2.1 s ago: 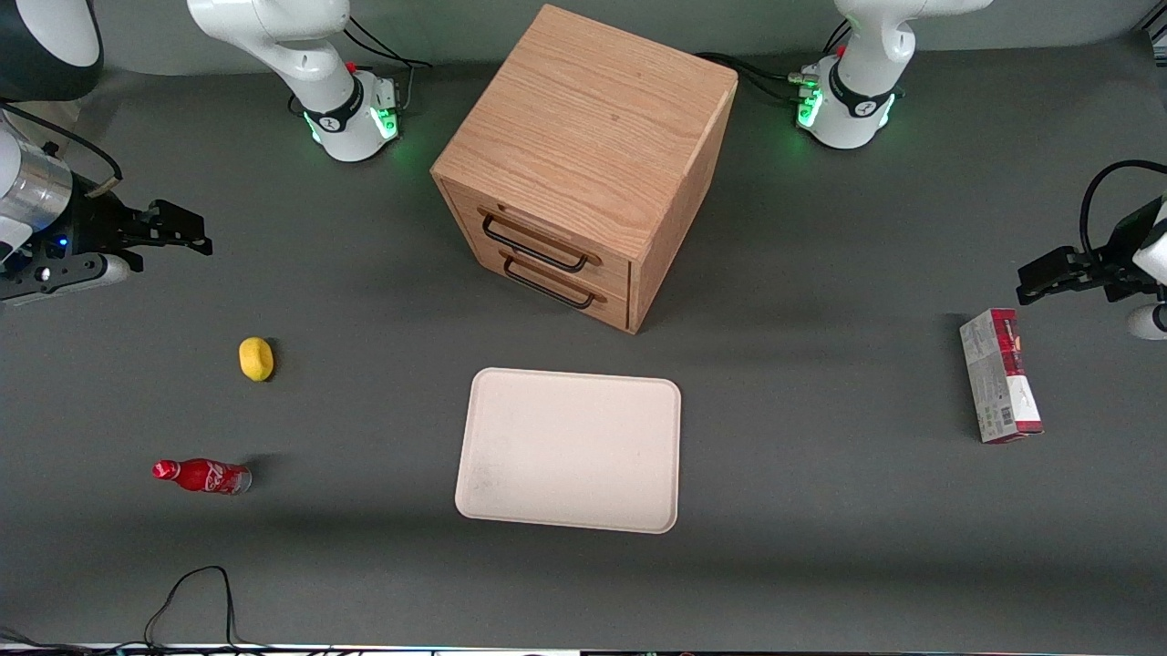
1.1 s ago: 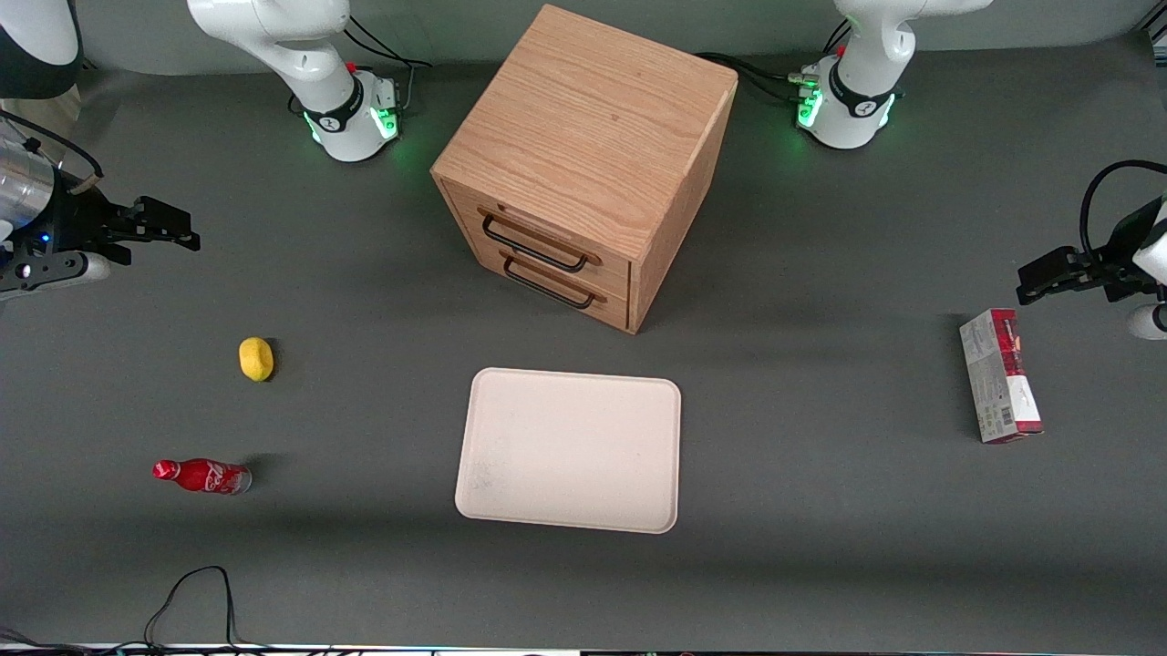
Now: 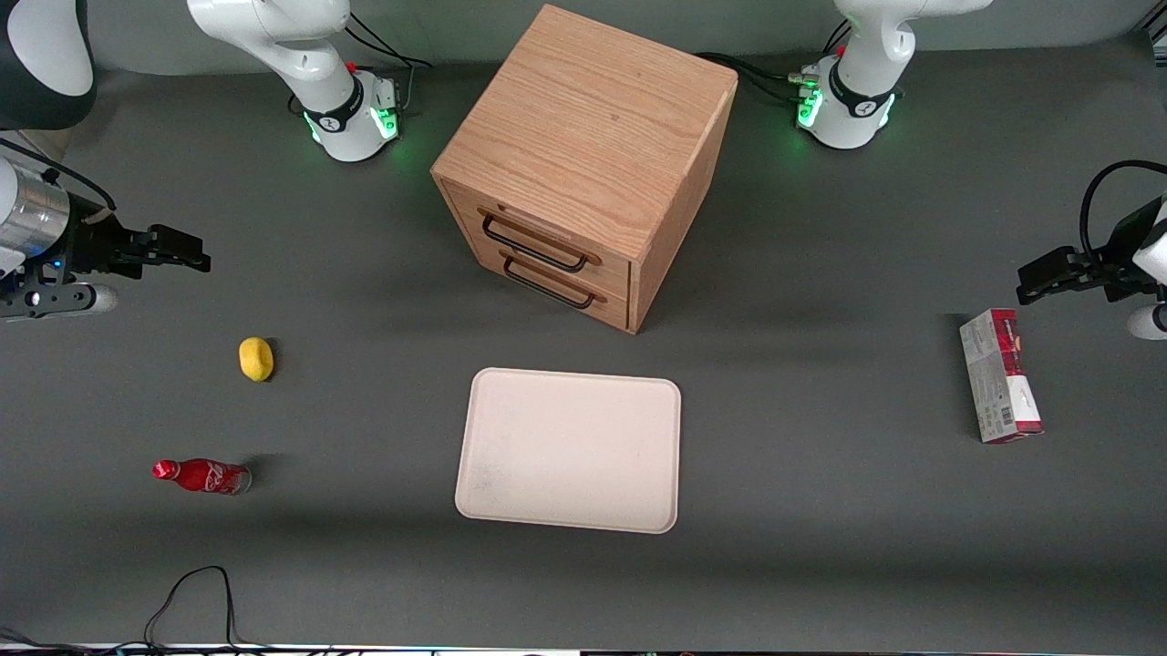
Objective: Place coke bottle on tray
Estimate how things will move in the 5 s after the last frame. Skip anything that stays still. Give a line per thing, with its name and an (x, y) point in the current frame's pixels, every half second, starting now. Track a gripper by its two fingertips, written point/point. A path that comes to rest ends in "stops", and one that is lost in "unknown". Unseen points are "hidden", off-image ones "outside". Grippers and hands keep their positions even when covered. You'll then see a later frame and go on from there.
red coke bottle: (206, 476) (206, 476) (206, 476) (206, 476) (206, 476) (206, 476) (206, 476) (206, 476) (207, 476) (200, 448) (163, 371)
gripper: (144, 272)/(206, 265) (83, 295)/(152, 291) (21, 391)/(86, 386) (40, 427)/(104, 422) (109, 458)/(164, 455) (132, 470)/(186, 465) (142, 472)/(196, 468) (149, 474)/(197, 470) (168, 474)/(186, 472) (167, 460)/(185, 458) (97, 371)/(119, 368)

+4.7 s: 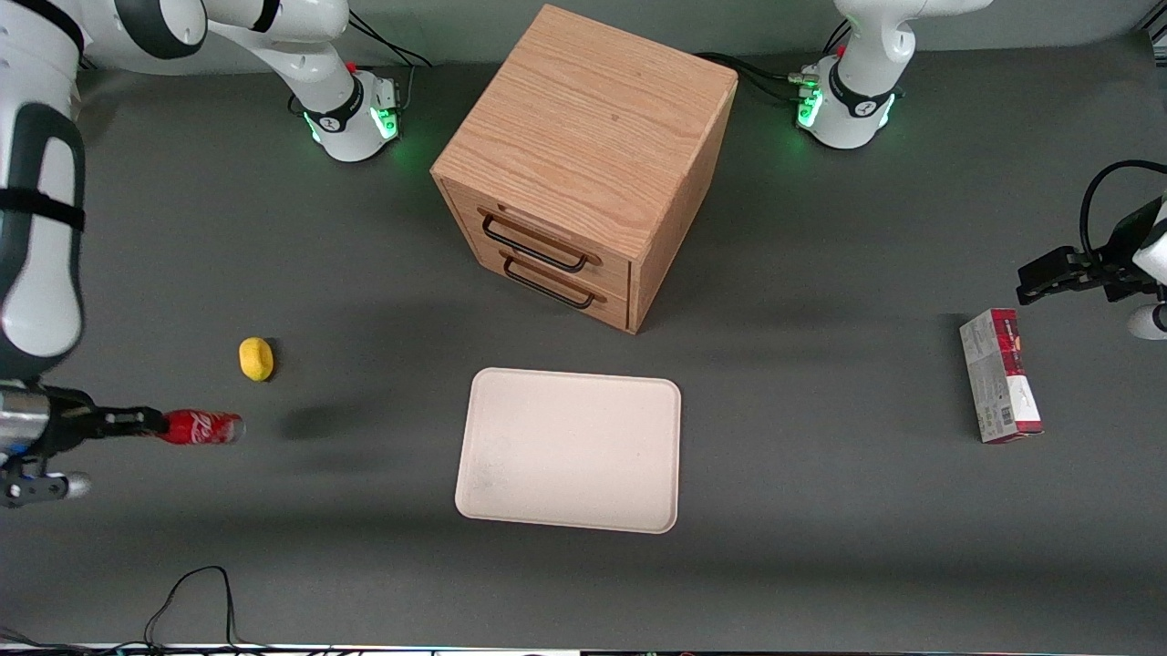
red coke bottle: (193, 426) (140, 330) (202, 337) (314, 390) (434, 456) (454, 466) (474, 476) stops
gripper: (150, 431)/(169, 429) (84, 326)/(106, 324) (121, 315)/(142, 313) (286, 392)/(308, 394) (408, 452)/(426, 458) (448, 467)/(465, 473) (450, 468)/(469, 474) (435, 465)/(480, 479) (430, 463)/(483, 480) (429, 463)/(482, 481) (380, 419)/(439, 435)

